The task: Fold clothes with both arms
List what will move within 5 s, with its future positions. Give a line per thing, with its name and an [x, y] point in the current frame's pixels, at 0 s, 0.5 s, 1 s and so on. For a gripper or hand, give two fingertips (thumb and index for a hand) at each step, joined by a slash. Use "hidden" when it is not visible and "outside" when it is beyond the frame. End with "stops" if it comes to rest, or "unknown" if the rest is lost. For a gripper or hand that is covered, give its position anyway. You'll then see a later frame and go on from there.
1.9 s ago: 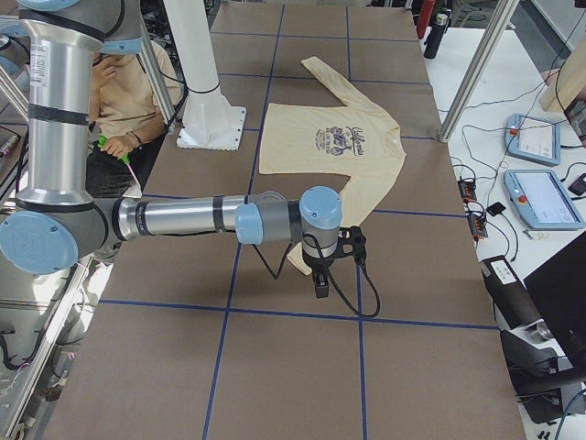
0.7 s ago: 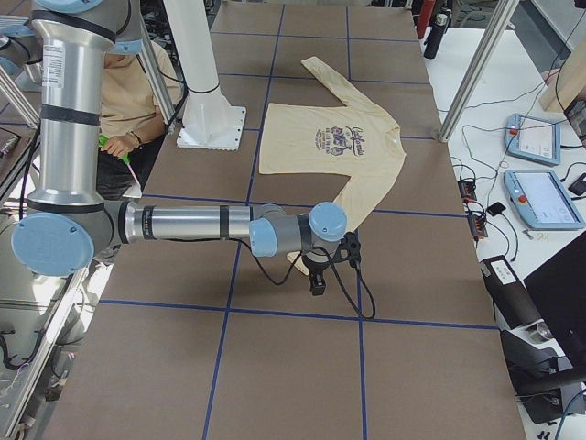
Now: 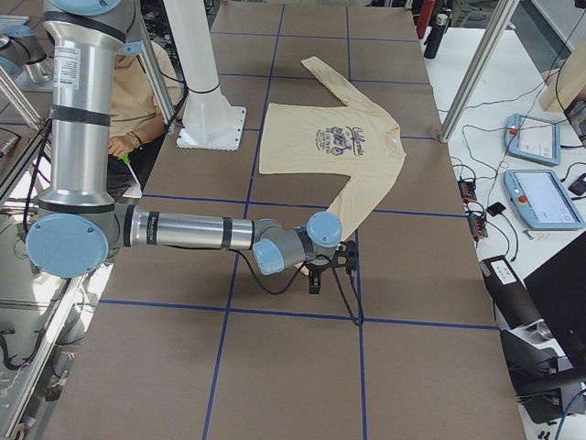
pale yellow long-sleeve shirt: [337, 151] [337, 151] [337, 151] [337, 151] [337, 151] [338, 150] [339, 148] [340, 144] [340, 141] [339, 138] [339, 135]
green-handled reacher stick: [125, 163] [124, 164] [124, 164] [123, 165] [119, 165] hidden [95, 169] stops
hand on the left: outside outside outside [67, 68]/[64, 60] outside [70, 159]/[74, 163] [76, 159]/[84, 164] stops
robot's right gripper: [313, 257]/[309, 283] [310, 258]/[304, 283] [307, 260]/[302, 283] [306, 266]/[303, 279] [306, 270]/[305, 272] [313, 247]/[313, 247] [340, 203]/[340, 203] [365, 159]/[365, 159] [382, 123]/[382, 123] [384, 92]/[384, 92] [367, 82]/[367, 82]

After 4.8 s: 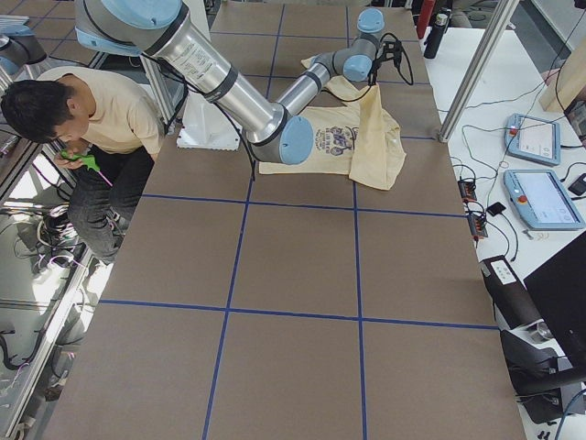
green-handled reacher stick: [94, 167] [94, 167] [94, 167] [95, 167] [95, 167] [96, 167] [97, 167] [102, 169] [107, 171] stops
hand on the left: [74, 156]/[82, 163] [75, 156]/[83, 163] [75, 156]/[83, 162] [75, 156]/[84, 162] [76, 156]/[84, 162] [76, 156]/[85, 162] [78, 154]/[86, 161] [84, 146]/[89, 154] [90, 138]/[92, 148] [96, 132]/[95, 143] [98, 136]/[100, 146]
robot's left gripper: outside/[330, 1] outside/[330, 2] outside/[330, 2] outside/[330, 3] outside/[330, 3] [335, 11]/[330, 17] [326, 33]/[322, 39] [317, 49]/[315, 53] [315, 53]/[314, 56] stops
robot's right gripper: [374, 85]/[374, 85] [357, 82]/[357, 82] [354, 83]/[354, 83] [355, 83]/[355, 83] [354, 76]/[354, 86] [355, 76]/[353, 92] [351, 103]/[347, 121] [346, 119]/[340, 138] [345, 125]/[339, 143] stops

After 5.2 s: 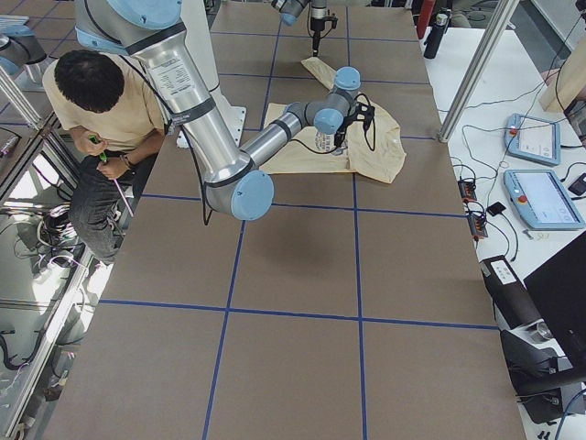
robot's left gripper: [316, 55]/[315, 58] [316, 55]/[315, 58] [315, 56]/[314, 59] [315, 57]/[314, 60] [315, 57]/[314, 60] [314, 58]/[314, 59] [314, 58]/[314, 58] [326, 62]/[326, 62] [347, 81]/[347, 81] [358, 95]/[358, 95] [361, 107]/[361, 107]
robot's right gripper: [345, 128]/[339, 146] [345, 128]/[339, 146] [345, 128]/[339, 147] [344, 128]/[339, 146] [344, 127]/[338, 146] [344, 128]/[339, 146] [345, 128]/[339, 146] [348, 138]/[342, 157] [353, 152]/[345, 170] [360, 159]/[351, 178] [362, 162]/[353, 181]

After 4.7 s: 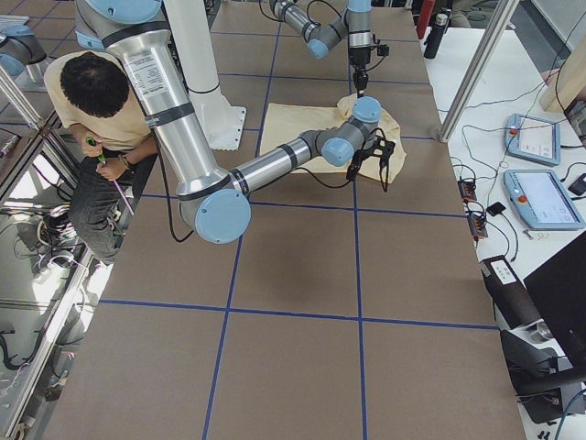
hand on the right: [101, 162]/[97, 170] [101, 162]/[97, 170] [101, 162]/[97, 170] [101, 162]/[97, 170] [101, 162]/[97, 170] [102, 162]/[98, 169] [104, 161]/[100, 168] [104, 163]/[101, 170] [104, 166]/[101, 173] [102, 156]/[98, 163] [96, 132]/[91, 137]
robot's left gripper: [360, 100]/[360, 100] [360, 113]/[360, 113] [356, 127]/[356, 127] [356, 134]/[356, 134] [357, 138]/[358, 139] [354, 129]/[357, 132] [336, 100]/[337, 101] [335, 82]/[335, 84] [330, 74]/[330, 78] stops
robot's right gripper: [361, 160]/[352, 179] [362, 162]/[353, 181] [362, 163]/[353, 182] [364, 172]/[356, 192] [364, 178]/[357, 199] [361, 173]/[352, 193] [342, 151]/[328, 168] [303, 152]/[288, 167] [284, 157]/[269, 171] [273, 165]/[258, 177] [264, 166]/[252, 175]

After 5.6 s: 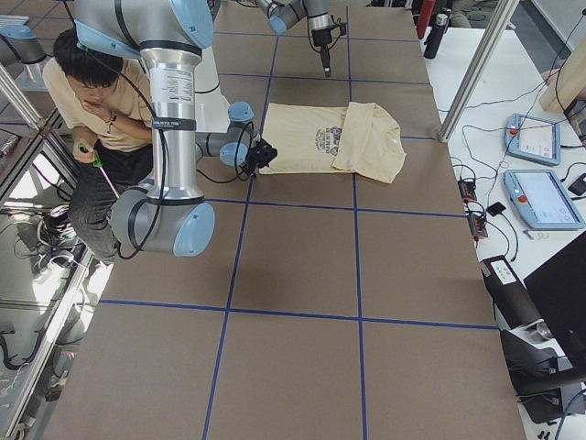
robot's left gripper: [329, 74]/[329, 78] [329, 74]/[329, 78] [329, 74]/[329, 78] [329, 74]/[329, 78] [329, 74]/[329, 78] [327, 74]/[328, 78] [314, 80]/[316, 85] [291, 88]/[295, 94] [280, 94]/[284, 101] [277, 96]/[280, 103] [276, 97]/[279, 104]
robot's right gripper: [267, 167]/[256, 177] [267, 167]/[256, 177] [267, 166]/[256, 176] [266, 167]/[257, 176] [262, 171]/[262, 171] [262, 168]/[261, 168] stops

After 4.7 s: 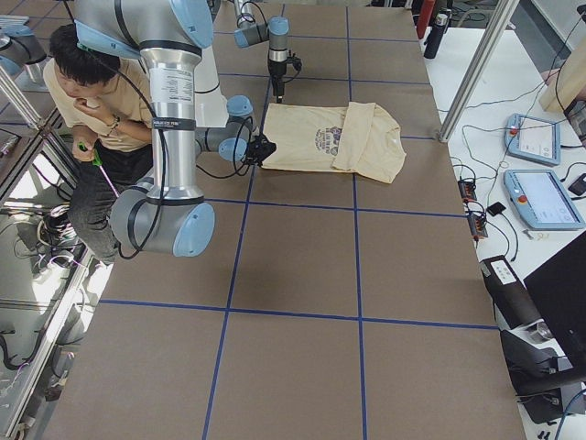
hand on the right: [85, 100]/[74, 104] [89, 98]/[79, 106] [93, 96]/[84, 107] [95, 95]/[87, 108] stops
robot's left gripper: [276, 96]/[279, 104] [275, 99]/[277, 104] [273, 100]/[275, 105] [271, 101]/[273, 105] [271, 102]/[272, 106] [270, 103]/[271, 107] [270, 104]/[270, 106] [268, 103]/[268, 103] [261, 94]/[261, 94] [256, 86]/[256, 86] [276, 79]/[276, 79]
robot's right gripper: [260, 165]/[260, 166] [260, 165]/[260, 165] [261, 164]/[260, 164] [261, 164]/[260, 164] [261, 164]/[260, 164] [261, 164]/[260, 164] [261, 164]/[260, 164] [260, 163]/[260, 163] [257, 159]/[257, 159] [250, 148]/[250, 148] [273, 150]/[273, 150]

